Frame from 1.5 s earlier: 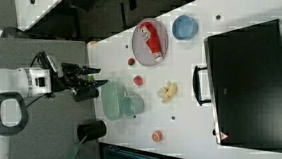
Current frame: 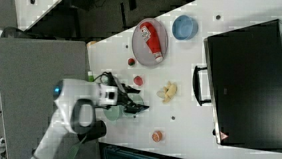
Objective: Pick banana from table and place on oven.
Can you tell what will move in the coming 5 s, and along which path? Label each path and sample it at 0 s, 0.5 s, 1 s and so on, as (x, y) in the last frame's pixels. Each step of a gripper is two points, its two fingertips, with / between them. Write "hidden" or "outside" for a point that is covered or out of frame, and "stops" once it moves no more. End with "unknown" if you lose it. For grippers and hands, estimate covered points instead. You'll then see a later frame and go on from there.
yellow plush peeled banana: (168, 92) (168, 92) (168, 92) (165, 92) (162, 91) (153, 88) (138, 81) (182, 89) (225, 98) (243, 101) (260, 103)
black robot gripper: (141, 91)/(149, 107) (150, 88)/(159, 102) (158, 84)/(167, 98) (156, 87)/(162, 96) (155, 89)/(158, 95) (144, 85)/(147, 91) (127, 76)/(130, 84) (166, 84)/(171, 93) (195, 89)/(204, 102) (196, 87)/(211, 105) (194, 85)/(213, 107)

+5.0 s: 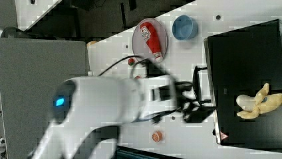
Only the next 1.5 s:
black robot gripper: (197, 85)/(217, 108) (157, 85)/(172, 105) (116, 85)/(127, 103) (94, 84)/(102, 101)

